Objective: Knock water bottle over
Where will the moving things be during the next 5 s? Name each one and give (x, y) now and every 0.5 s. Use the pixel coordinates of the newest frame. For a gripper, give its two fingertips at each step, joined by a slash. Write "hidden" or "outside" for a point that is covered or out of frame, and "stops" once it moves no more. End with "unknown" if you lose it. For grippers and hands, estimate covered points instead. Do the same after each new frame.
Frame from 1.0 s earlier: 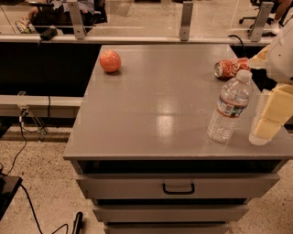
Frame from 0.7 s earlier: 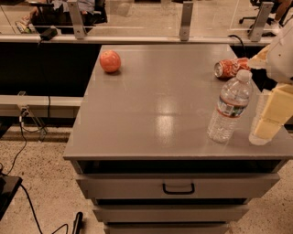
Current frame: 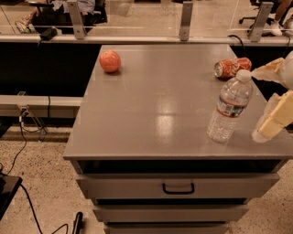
clear plastic water bottle: (230, 108) (230, 108) (230, 108) (229, 109) (225, 111) (219, 109) (214, 106) (209, 100) (204, 98) (205, 101) (208, 107)
robot gripper with yellow fingers: (257, 138)/(252, 74) (253, 138)/(251, 81) (248, 140)/(248, 82) (238, 140)/(242, 87) (223, 130)/(230, 97) (216, 125)/(224, 97) (212, 120)/(218, 96) (209, 115)/(213, 90) (206, 112)/(209, 88) (210, 115)/(209, 92) (214, 119)/(212, 96)

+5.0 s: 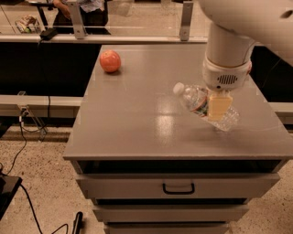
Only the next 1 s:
clear plastic water bottle: (208, 107) (209, 116) (208, 128)
robot gripper with yellow fingers: (214, 119)/(212, 96) (216, 127)/(213, 106) (215, 139)/(212, 118)

